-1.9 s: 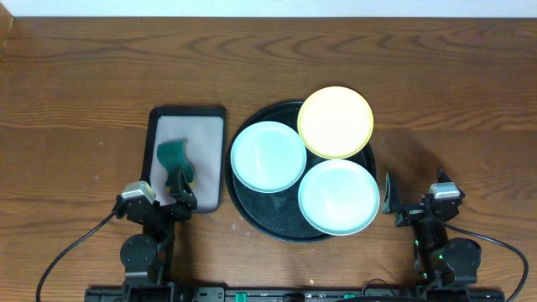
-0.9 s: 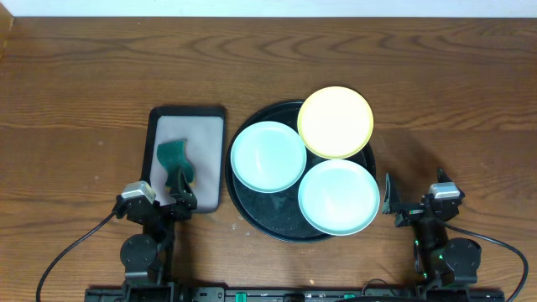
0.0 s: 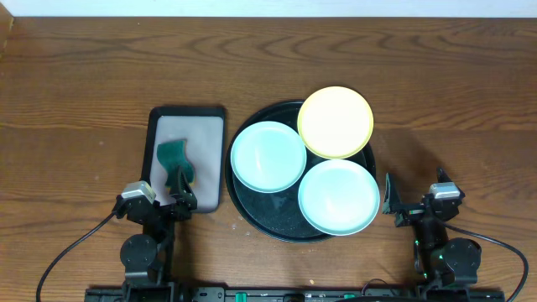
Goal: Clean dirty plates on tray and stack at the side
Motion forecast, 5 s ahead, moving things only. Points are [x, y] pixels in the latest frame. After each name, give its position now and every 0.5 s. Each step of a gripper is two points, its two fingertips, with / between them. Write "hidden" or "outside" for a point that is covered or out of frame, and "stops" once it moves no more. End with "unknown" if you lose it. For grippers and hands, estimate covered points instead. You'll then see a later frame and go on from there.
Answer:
robot's left gripper: [148, 175]/[180, 168] [147, 182]/[179, 172] [135, 167]/[172, 157] [147, 162]/[182, 152] [144, 160]/[178, 150] [141, 159]/[176, 150] [141, 157]/[175, 147] [152, 169]/[181, 161] [168, 166]/[187, 162] [170, 165]/[186, 161] [176, 165]/[178, 164]
robot's right gripper: [389, 173]/[436, 169] [372, 179]/[415, 165] [367, 154]/[405, 143] [342, 135]/[372, 130] [280, 150]/[317, 149] [296, 155]/[306, 155] [300, 155]/[304, 155] stops

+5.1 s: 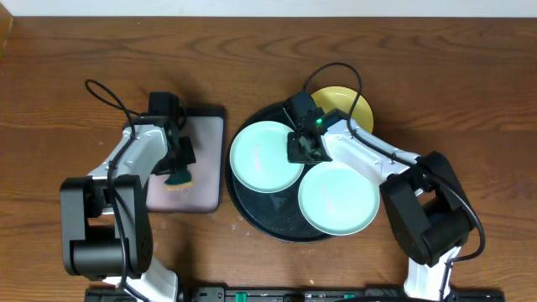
green and yellow sponge: [176, 164] [178, 157] [180, 150] [184, 148] [214, 147] [237, 150] [244, 156] [251, 163] [254, 166] [254, 168] [238, 163]
yellow plate: [336, 122] [336, 122] [336, 122] [336, 122] [336, 122] [334, 122] [333, 120] [331, 119] [328, 118] stops
robot's left gripper: [176, 165]/[178, 164] [169, 150]/[171, 149] [179, 147]/[181, 147] [181, 147]/[183, 146] [202, 141]/[204, 140] [249, 154]/[251, 154] [263, 146]/[264, 146] [250, 156]/[251, 156] [271, 160]/[273, 160] [248, 158]/[250, 158] [269, 167]/[271, 167]

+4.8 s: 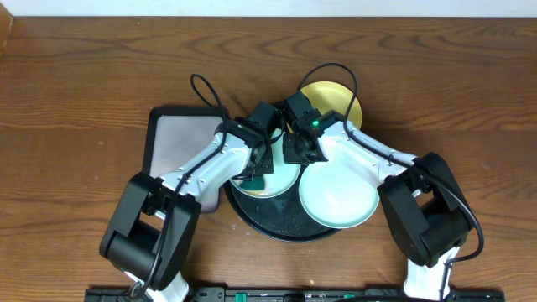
green and yellow sponge: [253, 169] [215, 156] [176, 143] [161, 138] [160, 138] [159, 138] [159, 138] [159, 138] [159, 138] [159, 138] [167, 137]
mint green plate: [263, 162] [262, 161] [261, 160] [263, 151] [269, 138] [271, 144] [271, 154] [337, 154] [404, 154] [413, 156] [411, 157]
robot's left gripper: [254, 170]/[256, 170] [256, 152]/[258, 151] [182, 131]/[184, 130] [157, 136]/[159, 135] [157, 136]/[159, 135] [157, 136]/[159, 135] [157, 136]/[159, 135] [157, 137]/[159, 136] [157, 137]/[159, 136] [157, 136]/[159, 135] [163, 134]/[165, 133]
robot's right gripper: [298, 154]/[298, 154] [298, 154]/[298, 154] [298, 155]/[298, 155] [296, 134]/[296, 134] [291, 131]/[291, 131] [290, 132]/[290, 132] [307, 135]/[307, 135] [445, 128]/[445, 128] [460, 161]/[460, 161] [439, 169]/[448, 174] [411, 155]/[425, 160]

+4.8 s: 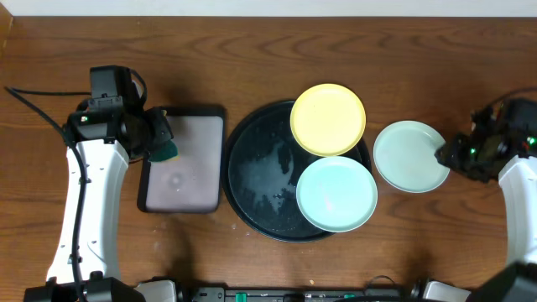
green and yellow sponge: [159, 138] [179, 137] [180, 137] [181, 138] [200, 145] [239, 157] [253, 160] [258, 161] [266, 160] [267, 158] [233, 150]
mint green plate: [336, 194] [336, 194] [330, 192] [294, 183] [268, 176] [263, 166] stops
round black tray: [297, 171] [297, 171] [297, 171] [297, 171] [296, 169] [292, 164] stops
robot's left gripper: [157, 135]/[159, 134] [178, 134]/[181, 133] [180, 134]/[182, 133] [180, 134]/[182, 134] [197, 138]/[199, 138] [238, 154]/[240, 153] [251, 161]/[253, 161] [258, 158]/[260, 158] [271, 168]/[273, 168] [261, 155]/[262, 155] [235, 140]/[237, 140]
robot's right gripper: [436, 152]/[451, 159] [372, 181]/[383, 182] [371, 193]/[371, 193] [321, 173]/[321, 173] [303, 178]/[303, 178] [297, 173]/[297, 173] stops

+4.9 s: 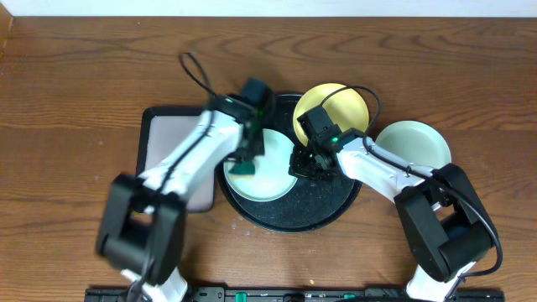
green and yellow sponge: [244, 155] [186, 128] [181, 133] stops
mint green plate: [261, 165] [268, 172] [283, 154] [284, 138] [281, 143] [278, 148] [276, 161] [360, 137] [408, 143] [411, 153] [411, 155]
robot's left gripper: [241, 152]/[243, 152] [184, 124]/[186, 124] [178, 129]/[180, 129] stops
robot's right gripper: [296, 172]/[296, 172] [306, 169]/[306, 169] [319, 144]/[319, 144] [313, 135]/[313, 135] [310, 135]/[310, 135] [312, 144]/[312, 144] [314, 150]/[314, 150] [398, 140]/[398, 140] [462, 155]/[462, 155] [447, 165]/[457, 170] [401, 106]/[422, 110]

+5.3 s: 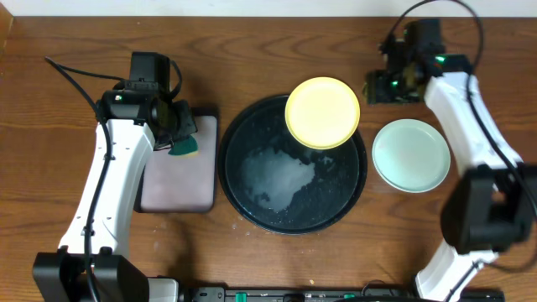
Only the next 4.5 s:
green and yellow sponge: [182, 133] [182, 133] [182, 133] [184, 133] [207, 136] [251, 148] [277, 162] [278, 160] [269, 150] [267, 146]
yellow plate: [322, 113] [322, 115] [317, 118] [296, 129] [285, 156] stops
robot's left gripper: [178, 129]/[180, 129] [178, 129]/[180, 129] [178, 129]/[180, 129] [178, 129]/[180, 129] [207, 132]/[209, 131] [258, 147]/[260, 147] [276, 160]/[278, 160] [276, 154]/[278, 154] [273, 157]/[275, 157] [281, 138]/[283, 138]
robot's right gripper: [363, 93]/[384, 93] [356, 107]/[362, 107] [347, 116]/[347, 116] [329, 127]/[329, 127] [320, 153]/[320, 153] stops

